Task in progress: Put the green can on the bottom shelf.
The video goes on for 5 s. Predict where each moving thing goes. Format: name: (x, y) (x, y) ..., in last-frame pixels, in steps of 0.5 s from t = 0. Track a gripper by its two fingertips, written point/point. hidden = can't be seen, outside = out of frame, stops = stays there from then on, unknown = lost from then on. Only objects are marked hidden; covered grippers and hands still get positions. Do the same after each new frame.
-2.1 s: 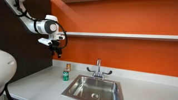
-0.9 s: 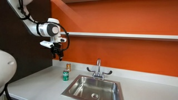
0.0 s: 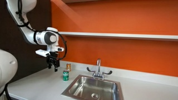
gripper: (56, 71)/(50, 69) (58, 77)/(52, 74) (61, 81)/(55, 78) (64, 80)/(58, 77) (66, 79)/(60, 75) (68, 77)/(62, 74) (69, 76)/(63, 73) (69, 75)/(63, 73) (69, 75)/(65, 73) (69, 75)/(65, 73) (68, 74)/(64, 72)

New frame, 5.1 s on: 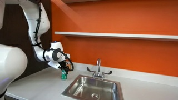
green soda can: (65, 74) (62, 69) (60, 64) (57, 57) (56, 50) (56, 42) (57, 33) (60, 24) (64, 22) (69, 23) (72, 24)
gripper: (67, 74)/(63, 72) (66, 70)/(62, 68) (64, 64)/(60, 63) (61, 57)/(57, 56) (59, 50)/(55, 49) (59, 42)/(55, 41) (60, 32)/(56, 32) (63, 23)/(59, 23) (67, 21)/(63, 21) (72, 22)/(68, 22) (76, 24)/(71, 24)

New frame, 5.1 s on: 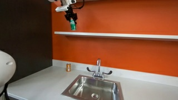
green soda can: (73, 24) (74, 25) (75, 26) (76, 26) (76, 27) (77, 27) stops
gripper: (76, 24)/(72, 24) (77, 24)/(73, 25) (79, 26)/(74, 26) (79, 25)/(74, 26) (79, 26)/(75, 26) (79, 27)/(75, 27) (80, 27)/(76, 27) (82, 26)/(76, 26) (81, 26)/(75, 26) (80, 26)/(74, 26) (77, 25)/(72, 25)

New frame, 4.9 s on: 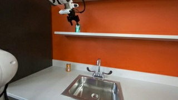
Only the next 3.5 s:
gripper: (78, 25)/(72, 25) (74, 25)/(68, 25) (68, 25)/(62, 25) (63, 27)/(56, 28) (58, 32)/(52, 31) (56, 37)/(50, 36) (57, 42)/(49, 41) (58, 45)/(50, 45)

